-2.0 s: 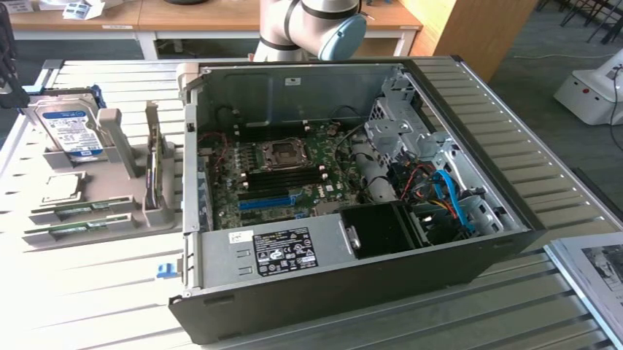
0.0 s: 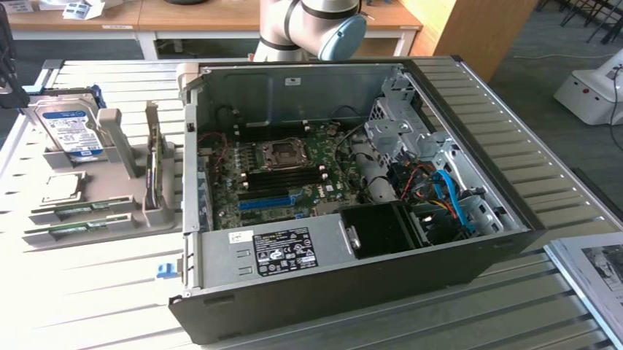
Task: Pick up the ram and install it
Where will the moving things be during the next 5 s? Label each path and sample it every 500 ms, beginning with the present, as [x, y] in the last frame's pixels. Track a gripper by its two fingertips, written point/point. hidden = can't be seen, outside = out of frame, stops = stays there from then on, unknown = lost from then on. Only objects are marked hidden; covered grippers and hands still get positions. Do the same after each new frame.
black two-finger gripper: [14, 107]/[16, 100] [12, 111]/[15, 104] [13, 116]/[16, 109] [18, 121]/[20, 113] [23, 125]/[25, 118] [27, 130]/[28, 123] [30, 135]/[32, 127] [34, 140]/[36, 132] [36, 145]/[38, 137] [40, 149]/[42, 141] [44, 154]/[46, 146]

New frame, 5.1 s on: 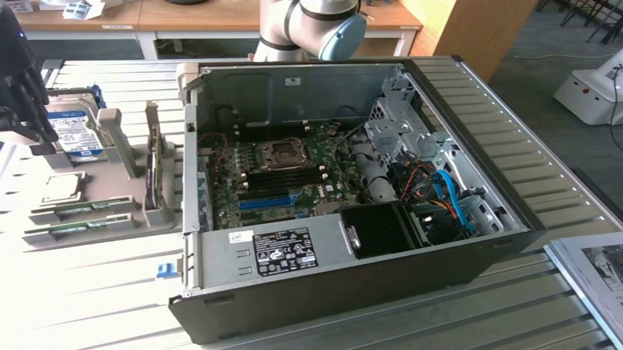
black two-finger gripper: [45, 155]/[47, 147] [47, 158]/[49, 150] [50, 162]/[52, 154] [54, 165]/[56, 157] [56, 169]/[58, 161] [59, 173]/[61, 165] [61, 176]/[62, 168] [61, 177]/[63, 169] stops

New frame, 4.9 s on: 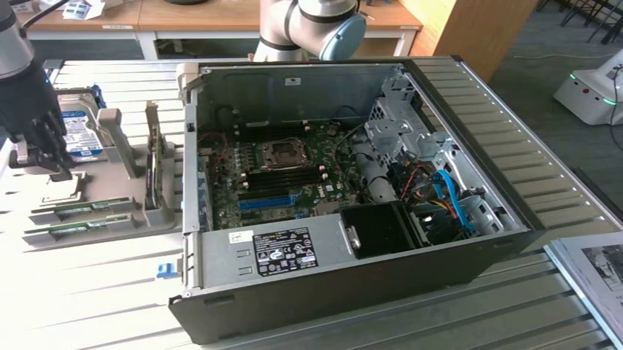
black two-finger gripper: [62, 181]/[64, 173] [61, 184]/[63, 176] [60, 186]/[62, 179] [59, 190]/[61, 182] [59, 194]/[61, 186] [57, 197]/[59, 190] [56, 201]/[58, 193] [56, 203]/[57, 196] stops

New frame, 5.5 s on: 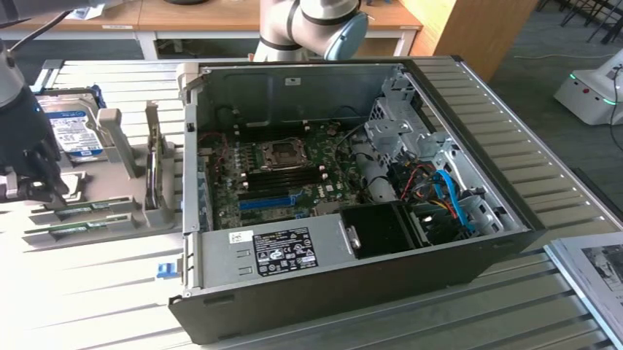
black two-finger gripper: [57, 209]/[59, 201] [59, 211]/[61, 203] [61, 213]/[63, 206] [63, 216]/[65, 208] [65, 218]/[67, 210] [66, 219]/[68, 212] [68, 221]/[70, 213] [69, 223]/[71, 215] [72, 223]/[74, 216] [74, 223]/[76, 215] [77, 223]/[79, 215]

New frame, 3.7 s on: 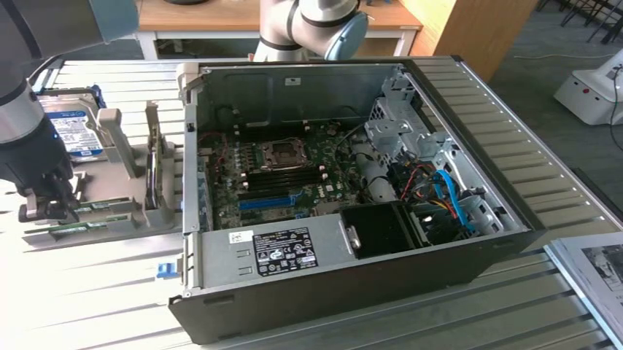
black two-finger gripper: [70, 224]/[72, 216] [73, 223]/[75, 216] [75, 223]/[77, 215] [78, 223]/[80, 215] [81, 223]/[83, 215] [84, 222]/[86, 214] stops

